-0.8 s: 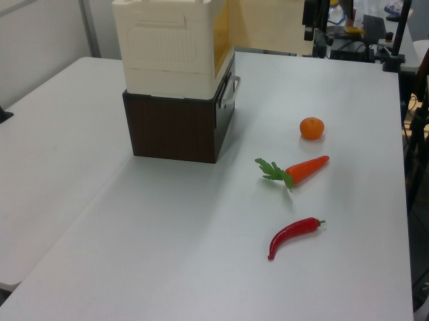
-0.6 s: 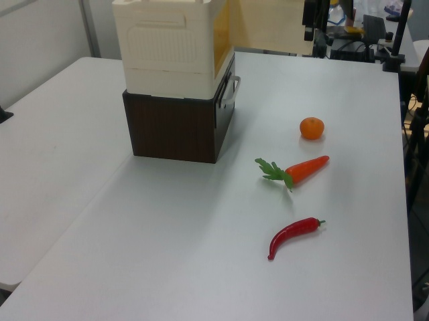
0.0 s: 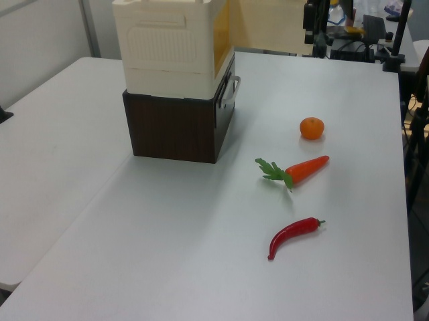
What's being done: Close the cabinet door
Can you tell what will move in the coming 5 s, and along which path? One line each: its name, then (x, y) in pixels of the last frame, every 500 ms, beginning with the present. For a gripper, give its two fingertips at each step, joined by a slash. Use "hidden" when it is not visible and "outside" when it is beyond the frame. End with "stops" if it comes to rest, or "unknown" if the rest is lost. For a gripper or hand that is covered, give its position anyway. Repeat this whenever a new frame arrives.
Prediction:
cream cabinet door: (275, 23) (275, 23) (275, 23) (275, 23) (275, 23) (274, 24) (271, 26) (258, 31) (243, 34) (228, 35) (224, 35)
gripper: (315, 33)/(309, 43) (320, 35)/(320, 35) (340, 12)/(340, 12) outside (312, 9)/(312, 9) (301, 19)/(301, 19) (291, 25)/(291, 25) (275, 36)/(275, 37) (251, 43)/(252, 43) (230, 51)/(230, 51) (221, 54)/(221, 54)

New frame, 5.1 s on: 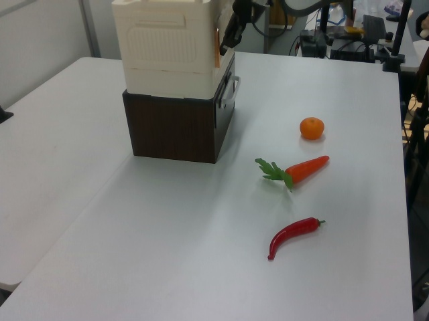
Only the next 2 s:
gripper: (220, 54)/(220, 54) (232, 53)/(232, 53) (278, 54)/(277, 55) (314, 49)/(307, 55) (320, 44)/(308, 52)

